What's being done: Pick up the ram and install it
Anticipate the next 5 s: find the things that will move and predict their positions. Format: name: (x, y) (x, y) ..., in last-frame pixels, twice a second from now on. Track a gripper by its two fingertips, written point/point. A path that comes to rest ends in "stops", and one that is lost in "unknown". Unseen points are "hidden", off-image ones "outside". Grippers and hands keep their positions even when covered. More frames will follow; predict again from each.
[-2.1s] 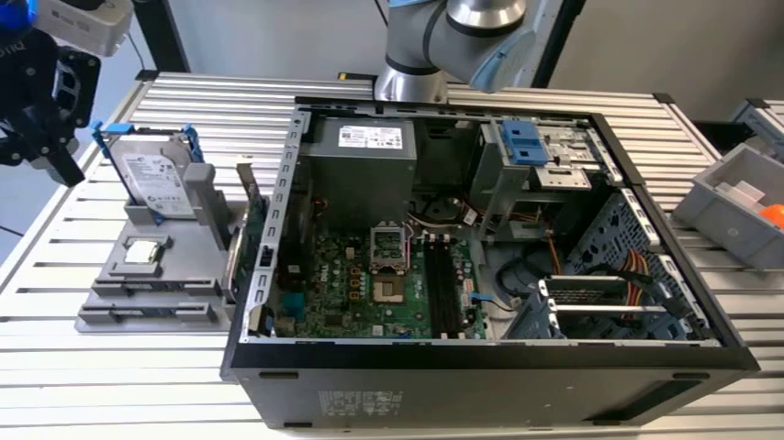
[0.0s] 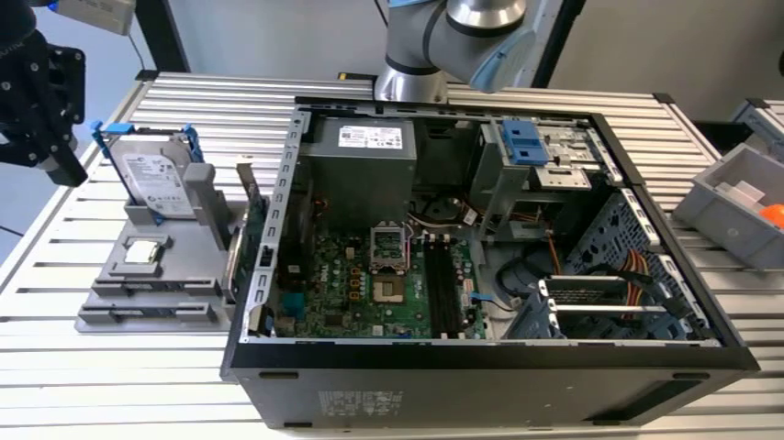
gripper: (73, 180)/(73, 180) (72, 180)/(72, 180) (72, 181)/(72, 181) (72, 181)/(72, 181) (72, 182)/(72, 182) (72, 182)/(72, 182) (78, 139)/(49, 207) (77, 139)/(50, 207) (77, 139)/(51, 207) (75, 139)/(48, 207) (76, 140)/(44, 209)

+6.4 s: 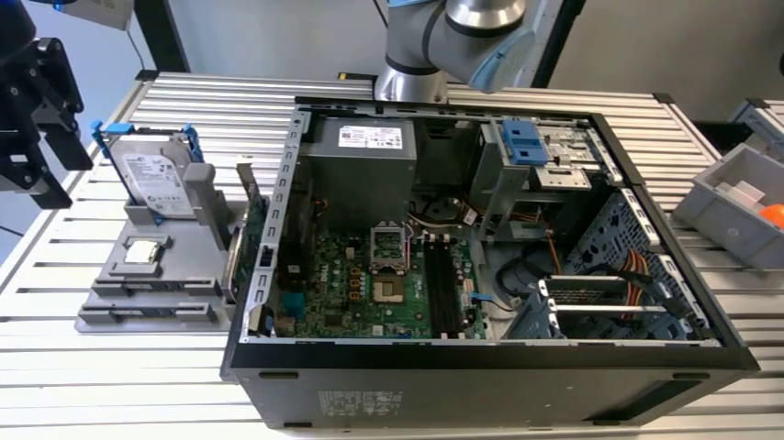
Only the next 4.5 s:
gripper: (82, 144)/(42, 213) (84, 147)/(45, 216) (87, 149)/(49, 218) (90, 145)/(56, 216) (91, 147)/(56, 218) (91, 150)/(56, 221) (91, 153)/(57, 224) (91, 156)/(57, 228) (91, 160)/(57, 232) (91, 164)/(57, 236)

